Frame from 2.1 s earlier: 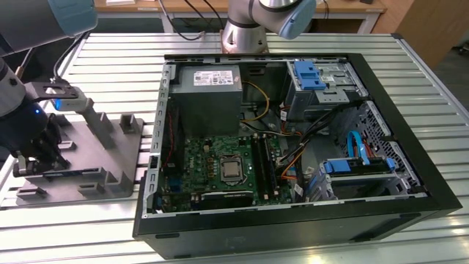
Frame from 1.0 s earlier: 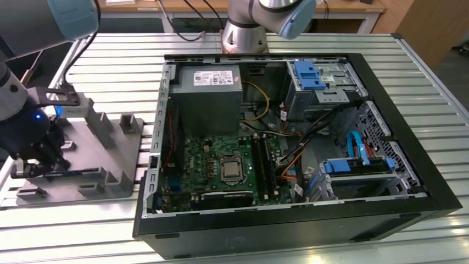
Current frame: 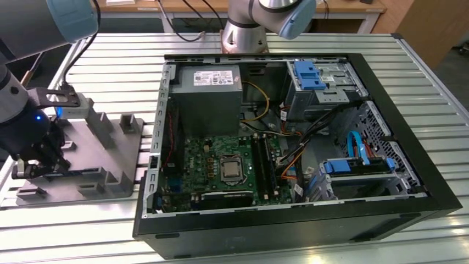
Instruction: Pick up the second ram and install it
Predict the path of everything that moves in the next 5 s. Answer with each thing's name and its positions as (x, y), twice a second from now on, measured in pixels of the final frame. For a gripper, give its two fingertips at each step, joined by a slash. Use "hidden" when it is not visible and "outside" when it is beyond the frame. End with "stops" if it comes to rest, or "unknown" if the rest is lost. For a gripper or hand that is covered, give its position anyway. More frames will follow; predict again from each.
gripper: (66, 177)/(66, 177) (67, 175)/(66, 178) (67, 175)/(66, 178) (68, 173)/(65, 180) (68, 172)/(64, 182) (68, 174)/(65, 184) (70, 176)/(66, 186) (71, 177)/(68, 187) stops

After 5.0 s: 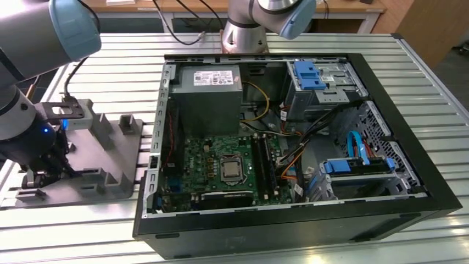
gripper: (72, 182)/(71, 185) (72, 183)/(71, 185) (72, 183)/(71, 185) (72, 183)/(71, 185) (72, 183)/(71, 184) (69, 181)/(69, 182) (67, 179)/(67, 181) (67, 178)/(66, 180) (66, 178)/(65, 179) stops

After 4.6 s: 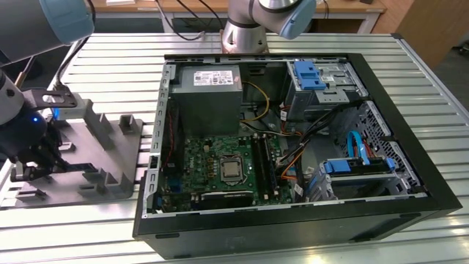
RAM stick: (60, 169) (59, 167) (57, 166) (56, 165) (56, 164) (55, 163) (54, 162) (53, 162) (52, 161) stops
gripper: (65, 177)/(64, 179) (63, 176)/(63, 178) (62, 175)/(62, 177) (61, 174)/(61, 176) (60, 173)/(60, 175) (59, 172)/(59, 174) (58, 172)/(58, 173) (57, 171)/(56, 172) (56, 170)/(56, 172) stops

